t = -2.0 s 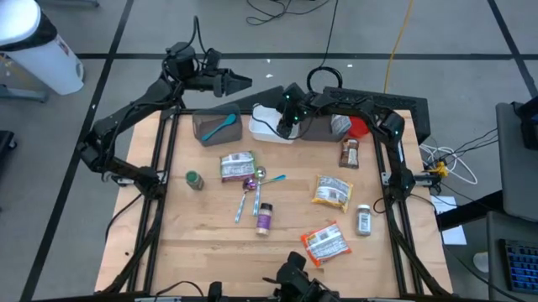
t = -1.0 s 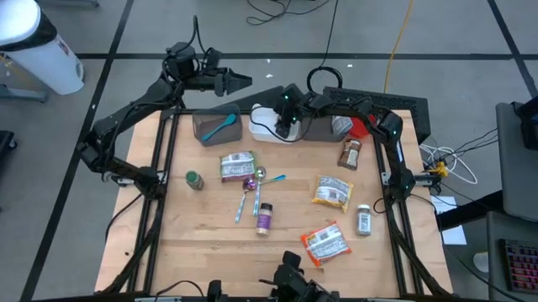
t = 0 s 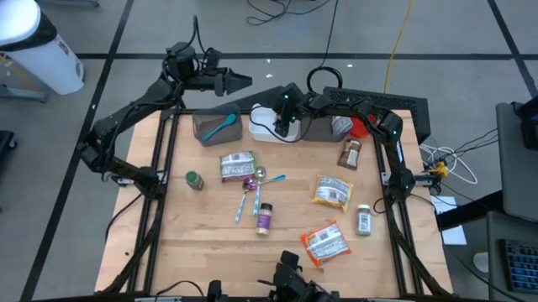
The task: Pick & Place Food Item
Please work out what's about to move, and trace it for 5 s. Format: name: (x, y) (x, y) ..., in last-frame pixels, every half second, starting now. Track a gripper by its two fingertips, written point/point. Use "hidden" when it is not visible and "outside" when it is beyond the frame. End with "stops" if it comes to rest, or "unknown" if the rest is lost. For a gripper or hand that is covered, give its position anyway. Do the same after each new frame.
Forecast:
robot's left gripper: (251, 79)/(251, 83) (251, 79)/(251, 83) (251, 79)/(251, 83) (251, 79)/(251, 83) (251, 79)/(251, 83) (251, 79)/(251, 83) (251, 81)/(251, 85) (252, 84)/(248, 89) (230, 96)/(225, 105) (210, 121)/(212, 132) (224, 133)/(229, 142)
robot's right gripper: (272, 124)/(276, 116) (271, 122)/(275, 114) (272, 113)/(276, 104) (272, 113)/(274, 108) (276, 120)/(277, 118) (277, 122)/(277, 120) (279, 122)/(279, 120) (276, 111)/(277, 110) (258, 104)/(259, 102) (237, 129)/(241, 120) (236, 145)/(239, 136)

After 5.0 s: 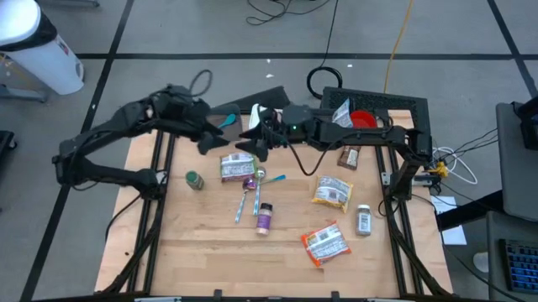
robot's left gripper: (224, 133)/(229, 142) (229, 159)/(236, 170) (204, 164)/(213, 174) (190, 179)/(202, 187) (181, 181)/(196, 188) (179, 192)/(194, 197) (181, 188)/(197, 192) (188, 184)/(204, 185) (189, 174)/(204, 174) (192, 175)/(206, 176) (194, 176)/(204, 177)
robot's right gripper: (236, 145)/(239, 136) (255, 189)/(259, 179) (292, 183)/(291, 175) (297, 172)/(297, 165) (297, 157)/(299, 152) (297, 154)/(299, 149) (296, 156)/(299, 150) (295, 159)/(299, 152) (295, 161)/(298, 153) stops

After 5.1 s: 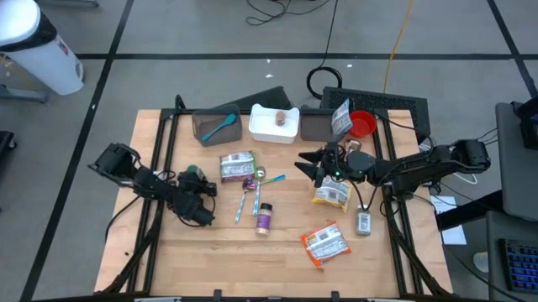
green-capped spice jar: (197, 175) (200, 173) (196, 154) (215, 147) (234, 140) (246, 132) (255, 123) (253, 128) (256, 127) (258, 125) (259, 122)
robot's left gripper: (194, 176)/(204, 177) (200, 175)/(209, 177) (206, 156)/(212, 162) (218, 136)/(223, 145) (242, 142)/(241, 152) (256, 143)/(256, 151) (260, 134)/(260, 142) (259, 138)/(259, 146) (260, 139)/(260, 147) (265, 135)/(265, 143) (266, 132)/(266, 140)
robot's right gripper: (294, 163)/(298, 155) (294, 164)/(298, 156) (286, 164)/(287, 152) (271, 140)/(271, 127) (260, 130)/(260, 118) (263, 121)/(263, 112) (263, 119)/(263, 110) (255, 121)/(254, 113) (255, 122)/(253, 114) (254, 128)/(253, 119) (254, 128)/(253, 121)

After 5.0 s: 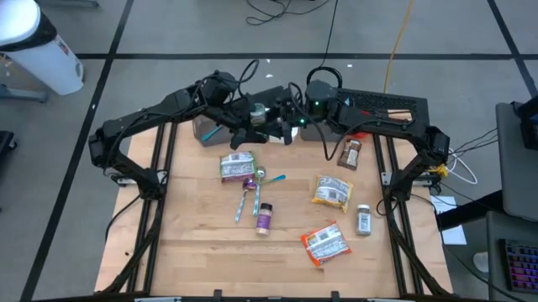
green-capped spice jar: (259, 122) (261, 118) (266, 119) (270, 126) (271, 130) (272, 131) (274, 136) (274, 142) stops
robot's left gripper: (266, 132)/(266, 140) (267, 128)/(267, 140) (257, 101)/(257, 117) (262, 98)/(262, 112) (270, 111)/(268, 124) (268, 114)/(267, 128) (273, 124)/(271, 136) (272, 129)/(270, 139) (268, 135)/(267, 144) stops
robot's right gripper: (254, 128)/(253, 121) (254, 126)/(254, 119) (264, 121)/(264, 114) (265, 129)/(265, 122) (266, 135)/(266, 128) (267, 138)/(267, 130) (268, 143)/(268, 136) (269, 150)/(268, 143) stops

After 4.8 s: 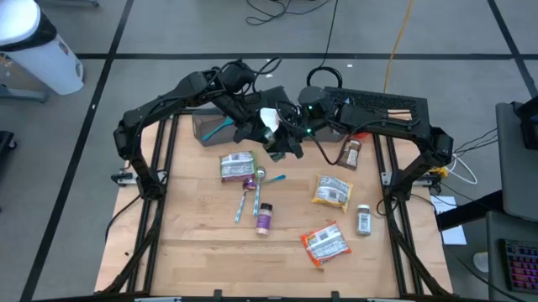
green-capped spice jar: (272, 144) (271, 141) (264, 125) (259, 109) (261, 105) (264, 107) (265, 110) (265, 111) stops
robot's left gripper: (268, 134)/(267, 142) (269, 133)/(267, 142) (261, 117)/(261, 126) (257, 103)/(259, 112) (258, 99)/(262, 108) (263, 102)/(268, 110) (262, 106)/(267, 113) (262, 104)/(268, 110) (263, 109)/(270, 115) stops
robot's right gripper: (267, 151)/(265, 144) (265, 151)/(264, 138) (270, 141)/(270, 129) (279, 128)/(282, 116) (291, 120)/(297, 108) (302, 130)/(309, 121) stops

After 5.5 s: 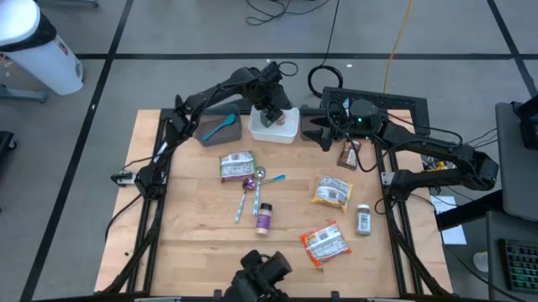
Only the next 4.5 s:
robot's left gripper: (265, 108)/(274, 117) (252, 75)/(264, 86) (252, 84)/(260, 99) (280, 140)/(281, 153) (256, 148)/(255, 160) (238, 138)/(241, 149) (247, 109)/(244, 117) (265, 144)/(262, 148) (245, 163)/(252, 167) (216, 162)/(225, 160)
robot's right gripper: (303, 132)/(309, 121) (303, 131)/(309, 121) (303, 130)/(309, 123) (305, 141)/(308, 138) (305, 145)/(308, 141) (302, 136)/(304, 128) (301, 138)/(303, 128) (300, 156)/(299, 149) (301, 168)/(299, 161) (301, 159)/(300, 153)

